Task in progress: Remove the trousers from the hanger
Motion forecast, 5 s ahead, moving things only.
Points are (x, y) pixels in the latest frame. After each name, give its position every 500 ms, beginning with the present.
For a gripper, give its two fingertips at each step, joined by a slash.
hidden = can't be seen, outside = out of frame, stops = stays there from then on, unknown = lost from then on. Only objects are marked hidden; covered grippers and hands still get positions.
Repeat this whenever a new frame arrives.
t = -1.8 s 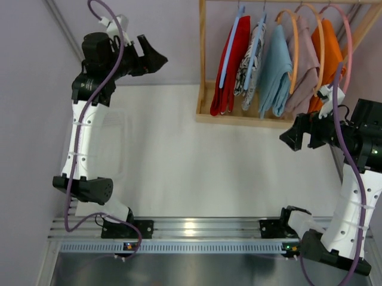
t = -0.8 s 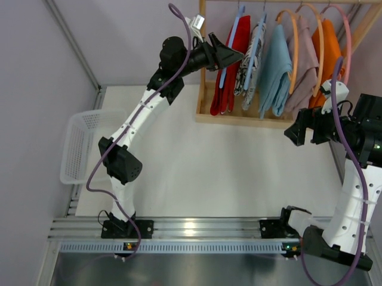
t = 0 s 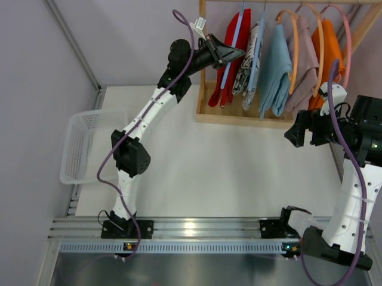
red trousers: (230, 58) (231, 59) (229, 60) (216, 68) (200, 95) (194, 116) (188, 122) (178, 126) (167, 127) (159, 116) (156, 102)
light blue hanger: (233, 44) (234, 43) (231, 42) (217, 51) (198, 82) (188, 100) (181, 102) (168, 105) (156, 108) (149, 105) (149, 101)
light blue hanger: (257, 51) (251, 49) (252, 49) (261, 50) (266, 48) stops
robot's left gripper: (244, 52)/(244, 51) (244, 48)/(245, 48) (242, 44)/(242, 44) (228, 54)/(229, 53) (205, 93)/(206, 93) (193, 117)/(194, 117) (184, 108)/(185, 108) (175, 114)/(176, 114) (160, 117)/(161, 117) (158, 118)/(159, 117) (136, 111)/(149, 115)
robot's right gripper: (286, 134)/(309, 130) (285, 136)/(307, 132) (284, 135)/(306, 131) (284, 126)/(307, 121) (288, 85)/(305, 84) (256, 74)/(266, 78) (189, 83)/(199, 84) (164, 93)/(174, 96) (144, 94)/(153, 95) (141, 98)/(142, 99) (141, 104)/(141, 104)

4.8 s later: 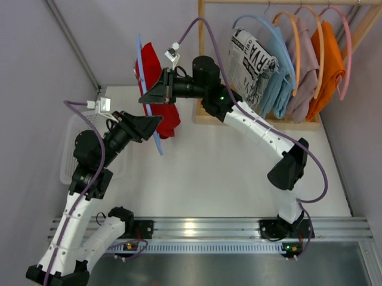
red trousers: (158, 94) (156, 110) (168, 113) (172, 111) (172, 108) (171, 101) (168, 103) (162, 104) (155, 97) (141, 82) (112, 71)
light blue hanger: (147, 95) (151, 106) (157, 105) (159, 100) (159, 99) (160, 94) (165, 96) (173, 105) (173, 110) (174, 114) (182, 128)
robot's left gripper: (155, 116)/(162, 116) (122, 118)/(142, 124) (138, 134)/(156, 142) (144, 138)/(162, 146) (150, 126)/(163, 131) (152, 120)/(166, 124) (155, 116)/(157, 116) (145, 95)/(147, 95) (138, 74)/(140, 74) (122, 64)/(124, 64) (82, 37)/(85, 37)
robot's right gripper: (139, 101)/(139, 101) (142, 105)/(142, 105) (148, 100)/(148, 100) (150, 94)/(150, 94) (150, 93)/(150, 93) (149, 90)/(149, 90) (159, 92)/(159, 92) (168, 104)/(168, 104) (170, 111)/(170, 111) (172, 113)/(172, 113) (180, 126)/(180, 126)

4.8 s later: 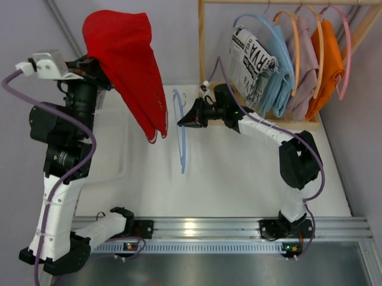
red trousers: (129, 63) (76, 90) (44, 144) (52, 154) (81, 154) (93, 155) stops
light blue hanger: (181, 128) (183, 129) (185, 124) (193, 120) (214, 116) (223, 106) (226, 93) (223, 76) (220, 68) (217, 84) (217, 89)
robot's left gripper: (101, 47)/(103, 46) (55, 55)/(57, 54) (15, 120)/(18, 118) (45, 123)/(47, 122) (89, 120)/(91, 119) (98, 128)/(117, 125) (92, 103)/(117, 101) (116, 91)/(139, 96) (200, 98)/(216, 113) (212, 114)/(222, 121) (212, 115)/(214, 116)
robot's right gripper: (179, 124)/(179, 124) (180, 125)/(181, 125) (183, 120)/(183, 120) (191, 117)/(191, 117) (214, 120)/(214, 120) (227, 116)/(228, 116) (226, 98)/(226, 98) (219, 71)/(219, 71) (214, 71)/(214, 72) (213, 83)/(213, 83) (211, 83)/(213, 85)

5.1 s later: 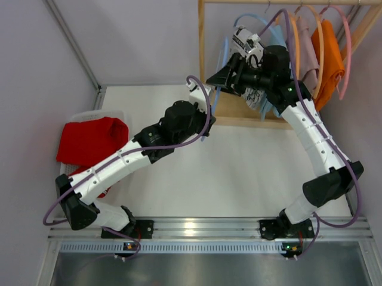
light blue hanger: (217, 89) (216, 80) (217, 67) (220, 54) (210, 43) (213, 41) (208, 42) (205, 41) (208, 42) (206, 41) (204, 41)
newspaper-print trousers: (251, 67) (251, 67) (259, 70) (258, 68) (258, 66) (260, 67) (260, 66) (260, 67) (259, 66) (257, 59) (258, 66)
light blue hanger: (268, 48) (268, 48) (275, 46) (275, 45) (274, 46) (274, 46) (274, 46) (274, 46) (274, 46) (273, 40) (274, 41)
robot's left gripper: (212, 118)/(214, 119) (212, 113)/(214, 114) (214, 86)/(216, 86) (213, 79)/(215, 79) (207, 62)/(208, 62) (208, 60)/(210, 59) (191, 58)/(206, 60) (156, 72)/(177, 77) (142, 104)/(163, 108) (140, 106)/(160, 109) (142, 107)/(161, 109)
robot's right gripper: (207, 82)/(215, 87) (210, 81)/(221, 89) (247, 64)/(255, 75) (253, 66)/(259, 75) (253, 69)/(258, 76) (253, 70)/(258, 75) (255, 72)/(263, 73) (263, 70)/(279, 70) (273, 45)/(293, 44) (268, 42)/(285, 45) (272, 44)/(290, 47)

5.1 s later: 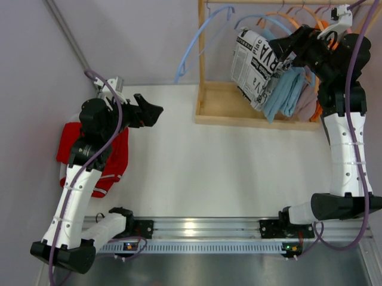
newspaper-print trousers: (258, 68) (261, 65) (259, 64) (258, 63) (256, 58) (252, 59) (248, 70) (248, 92) (248, 99) (249, 91) (247, 84)
light blue hanger: (274, 42) (275, 43) (274, 46) (272, 49) (271, 47) (268, 48) (263, 60) (265, 82) (264, 88) (266, 80) (265, 74)
robot's left gripper: (142, 107)/(161, 109) (142, 107)/(162, 109) (143, 108)/(162, 110) (143, 110)/(162, 112) (142, 111)/(162, 112) (142, 111)/(161, 112) (139, 113)/(160, 119) (155, 122)/(171, 138) (211, 132)/(224, 153) (230, 112)/(247, 131) (228, 100)/(245, 116)
robot's right gripper: (272, 41)/(290, 44) (277, 30)/(295, 33) (272, 43)/(285, 47) (262, 50)/(265, 52) (258, 48)/(258, 49) (259, 40)/(259, 41) (252, 61)/(252, 61) (253, 88)/(253, 88) (252, 88)/(252, 89) (253, 81)/(253, 81) (253, 78)/(253, 78)

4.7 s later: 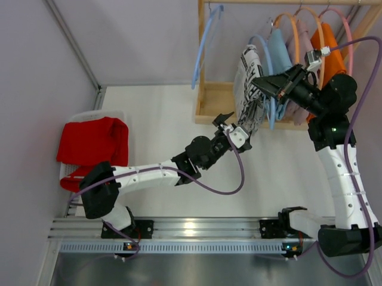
newspaper-print trousers: (249, 89) (245, 81) (245, 82) (244, 82) (244, 83) (245, 83) (240, 96) (233, 99) (227, 83) (218, 80) (177, 96)
light blue hanger: (266, 78) (264, 72) (264, 72) (263, 73) (263, 73) (263, 73) (255, 83) (252, 93) (255, 114) (257, 129) (259, 128)
robot's left gripper: (234, 113)/(250, 131) (226, 94)/(242, 109) (225, 90)/(243, 106) (232, 91)/(242, 100) (233, 91)/(243, 101) (237, 88)/(245, 95) (237, 91)/(237, 91) (232, 75)/(232, 76) (229, 54)/(230, 54) (217, 45)/(217, 45) (193, 94)/(194, 94)
robot's right gripper: (253, 79)/(253, 80) (252, 77)/(252, 77) (251, 76)/(251, 77) (250, 77)/(250, 77) (250, 77)/(250, 77) (249, 77)/(249, 78) (246, 87)/(246, 87) (246, 101)/(246, 101) (244, 121)/(244, 121) (245, 129)/(245, 129) (247, 127)/(247, 127)

